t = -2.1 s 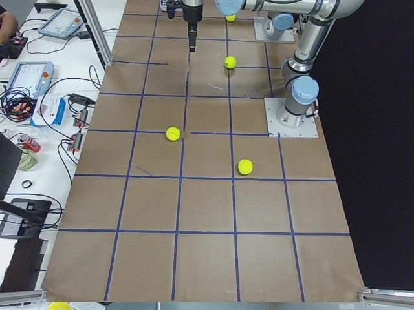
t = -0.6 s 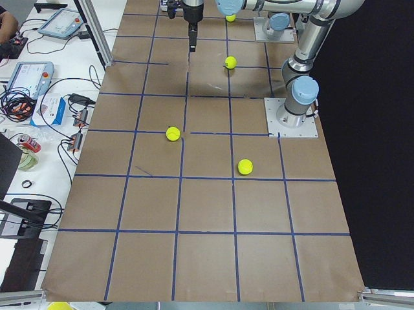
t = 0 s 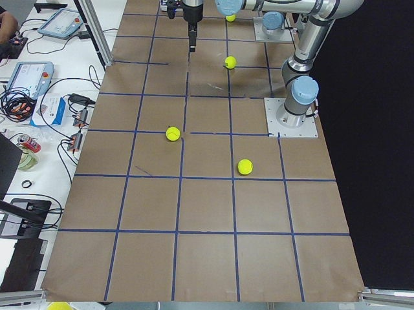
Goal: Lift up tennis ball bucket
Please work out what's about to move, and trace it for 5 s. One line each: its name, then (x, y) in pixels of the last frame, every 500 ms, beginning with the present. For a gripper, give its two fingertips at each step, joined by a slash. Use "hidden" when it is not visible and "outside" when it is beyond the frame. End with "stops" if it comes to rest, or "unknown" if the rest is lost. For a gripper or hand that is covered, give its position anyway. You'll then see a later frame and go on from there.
clear tennis ball can: (176, 6) (176, 6) (176, 6) (174, 7) (168, 10) (166, 24) (166, 48) (176, 60) (178, 67) (179, 73) (182, 74)
robot's left gripper: (193, 53)/(193, 40) (193, 53)/(193, 40) (193, 53)/(193, 40) (193, 53)/(193, 40) (193, 53)/(193, 40) (193, 53)/(193, 40) (193, 53)/(193, 40) (193, 53)/(193, 40) (193, 53)/(193, 40) (193, 52)/(192, 39) (192, 63)/(189, 47)
robot's right gripper: outside (172, 5)/outside (174, 11)/(176, 3) (174, 8)/(175, 3) (167, 12)/(166, 6) (165, 35)/(158, 30) (177, 56)/(167, 52) (185, 63)/(172, 60) (190, 66)/(175, 64) (189, 62)/(174, 59) (183, 26)/(169, 21)

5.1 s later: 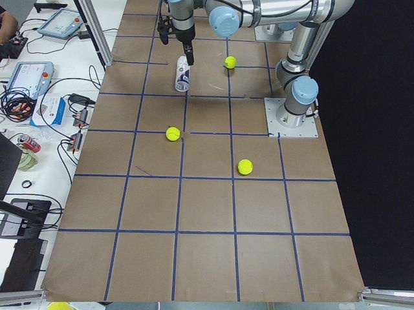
clear tennis ball can: (182, 74) hidden hidden hidden hidden hidden hidden hidden (163, 51) (158, 57) (157, 61)
robot's left gripper: (191, 65)/(188, 49) (178, 84)/(175, 68) (175, 92)/(175, 75) (182, 90)/(181, 74) (181, 87)/(181, 73) (180, 72)/(180, 69) (178, 45)/(178, 44) (166, 39)/(166, 38) (158, 44)/(159, 43) (160, 48)/(160, 48) (161, 52)/(162, 52)
robot's right gripper: (183, 20)/(169, 15) outside outside outside outside stops

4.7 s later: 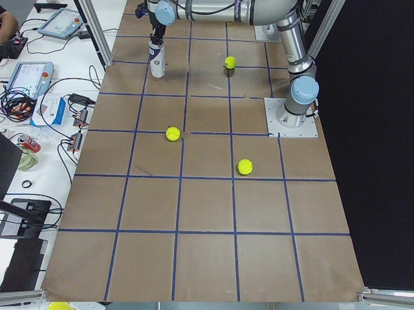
robot's left gripper: (160, 50)/(161, 49) (162, 53)/(162, 52) (161, 49)/(167, 43) (175, 40)/(182, 31) (196, 52)/(197, 40) stops

